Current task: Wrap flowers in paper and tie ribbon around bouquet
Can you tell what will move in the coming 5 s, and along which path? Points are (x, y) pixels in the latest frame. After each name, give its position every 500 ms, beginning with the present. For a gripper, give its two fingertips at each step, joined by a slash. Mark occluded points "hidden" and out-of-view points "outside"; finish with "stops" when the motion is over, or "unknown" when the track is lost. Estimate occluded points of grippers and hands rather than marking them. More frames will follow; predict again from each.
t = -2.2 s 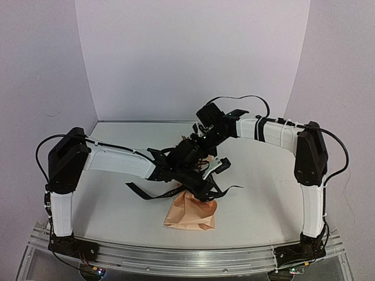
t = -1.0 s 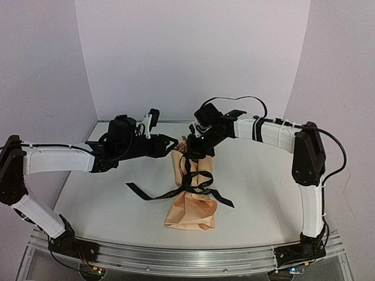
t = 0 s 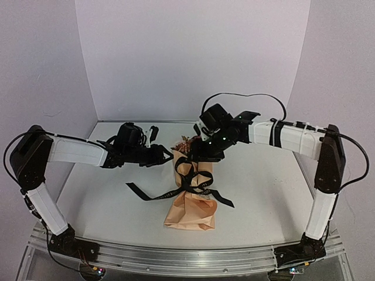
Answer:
left gripper: (174, 156)/(173, 158) (181, 157)/(179, 163) (183, 159)/(180, 166) (182, 160)/(179, 167) (180, 160)/(178, 167) (179, 160)/(177, 166) (178, 161)/(176, 166) (177, 162)/(175, 167) (175, 163)/(173, 167) (171, 165)/(170, 168) (166, 167)/(165, 170)
right gripper: (188, 157)/(192, 161) (188, 177)/(194, 182) (185, 185)/(191, 190) (182, 187)/(188, 192) (182, 188)/(188, 193) (183, 189)/(188, 194) (184, 191)/(188, 195) (184, 193)/(188, 196) (186, 190)/(189, 193) (192, 192)/(196, 195) (200, 197)/(203, 200)

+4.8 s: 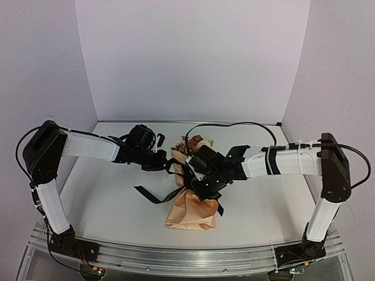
left gripper: (169, 165)/(168, 168) (163, 170)/(162, 173) (158, 177)/(157, 180) (166, 177)/(164, 180) (179, 175)/(176, 178) (192, 173)/(187, 177) stops
right gripper: (197, 197)/(201, 200) (202, 198)/(206, 201) (204, 198)/(207, 201) (203, 196)/(207, 199) (203, 192)/(205, 196) (202, 188)/(204, 193) (202, 186)/(205, 190) (202, 183)/(205, 188) (201, 181)/(203, 185) (197, 176)/(200, 180) (195, 177)/(198, 181)

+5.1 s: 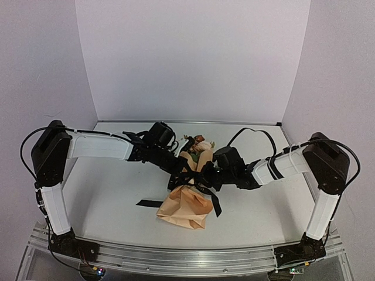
left gripper: (193, 173)/(188, 177) (191, 176)/(186, 180) (190, 177)/(185, 182) (190, 177)/(184, 183) (189, 176)/(185, 181) (189, 172)/(185, 176) (188, 167)/(185, 170) (183, 157)/(182, 160) (187, 168)/(185, 171) (187, 172)/(185, 174) (188, 171)/(185, 174)
right gripper: (195, 177)/(198, 181) (192, 177)/(194, 182) (187, 177)/(190, 182) (187, 178)/(189, 183) (186, 178)/(188, 182) (183, 176)/(185, 180) (180, 174)/(182, 179) (179, 173)/(180, 177) (180, 173)/(182, 177) stops

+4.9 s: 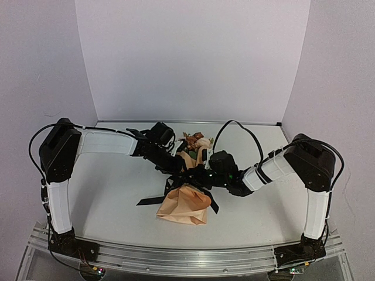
left gripper: (187, 172)/(185, 174) (188, 171)/(185, 174) (187, 168)/(182, 174) (185, 170)/(181, 174) (186, 168)/(183, 171) (184, 165)/(182, 168) (183, 163)/(182, 165) (181, 161)/(180, 163) (183, 165)/(182, 167) (184, 164)/(182, 167) (181, 166)/(180, 169)
right gripper: (182, 173)/(183, 177) (184, 172)/(185, 177) (182, 172)/(183, 177) (187, 172)/(189, 177) (192, 172)/(194, 177) (186, 170)/(189, 177) (180, 169)/(183, 177) (174, 178)/(178, 186) (174, 183)/(178, 189) (179, 181)/(181, 184) (184, 182)/(187, 185)

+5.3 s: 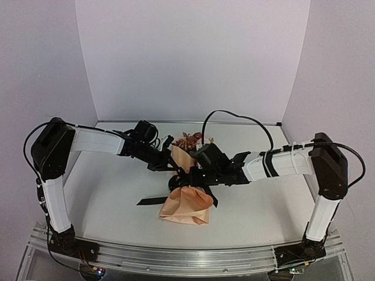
left gripper: (180, 168)/(178, 170) (175, 172)/(173, 174) (176, 174)/(175, 176) (178, 174)/(176, 177) (178, 175)/(176, 178) (177, 174)/(176, 176) (176, 172)/(174, 174) (174, 169)/(172, 172) (170, 167)/(169, 170) (171, 169)/(170, 171) (173, 169)/(172, 171)
right gripper: (188, 182)/(190, 186) (189, 179)/(193, 184) (186, 175)/(190, 182) (183, 175)/(187, 182) (177, 177)/(182, 185) (178, 178)/(183, 186) (184, 178)/(187, 184) (192, 179)/(195, 184) (209, 185)/(212, 189) (212, 179)/(214, 187) (200, 175)/(208, 184)

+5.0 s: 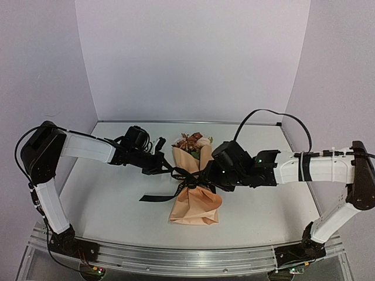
left gripper: (173, 169)/(172, 172) (173, 169)/(172, 171) (174, 170)/(173, 172) (174, 170)/(173, 173) (175, 170)/(173, 173) (174, 172)/(173, 174) (173, 173)/(172, 175) (171, 172)/(169, 174) (168, 170)/(166, 172) (161, 174)/(160, 177) (157, 177)/(156, 180)
right gripper: (200, 176)/(208, 184) (190, 170)/(201, 181) (194, 168)/(204, 181) (197, 170)/(206, 182) (197, 164)/(206, 176) (192, 168)/(200, 179) (189, 178)/(195, 185) (200, 181)/(204, 187) (212, 185)/(214, 189) (221, 188)/(223, 192) (226, 190)/(228, 194)

